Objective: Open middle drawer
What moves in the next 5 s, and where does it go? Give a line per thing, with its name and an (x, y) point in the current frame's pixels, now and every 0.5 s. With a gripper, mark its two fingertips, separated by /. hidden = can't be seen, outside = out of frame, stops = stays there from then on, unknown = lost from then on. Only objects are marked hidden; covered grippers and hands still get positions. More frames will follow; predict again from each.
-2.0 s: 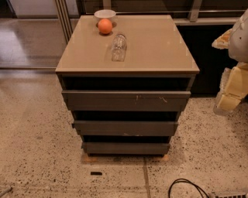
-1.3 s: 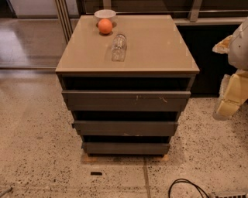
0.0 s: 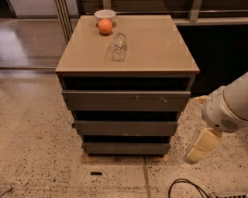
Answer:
robot gripper: (188, 162)/(193, 99) (170, 165)/(179, 109) (159, 166)/(172, 115) (151, 167)/(169, 120) (149, 167)/(168, 122) (147, 166)/(166, 122) (143, 164)/(159, 123) (142, 162)/(158, 125) (141, 161)/(159, 128) (138, 160)/(156, 128) (135, 159)/(153, 128)

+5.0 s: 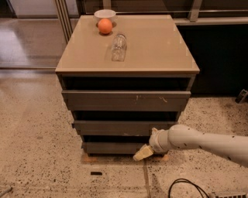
gray drawer: (126, 123) (126, 123) (126, 123) (126, 123) (126, 123) (126, 123) (126, 123) (126, 123) (126, 124) (126, 125) (126, 128)
robot gripper: (135, 159)/(153, 128) (132, 151)/(151, 123) (127, 143)/(148, 118) (127, 141)/(147, 116) (126, 140)/(147, 116) (126, 138)/(147, 116) (126, 136)/(146, 115) (125, 139)/(146, 118) (124, 141)/(145, 120) (123, 145)/(144, 123) (124, 152)/(143, 127)

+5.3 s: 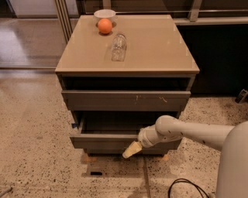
gray drawer: (126, 130) (126, 131) (126, 133) (126, 134) (126, 136) (126, 136) (126, 138) (126, 140) (126, 142) (126, 143) (126, 144)
robot gripper: (124, 156)/(142, 130) (124, 158)/(142, 132) (126, 160)/(144, 133) (127, 161)/(145, 134) (127, 164)/(146, 137) (127, 166)/(145, 138) (126, 169)/(145, 142) (126, 174)/(145, 146) (126, 179)/(145, 150) (127, 181)/(145, 152) (127, 183)/(145, 154)

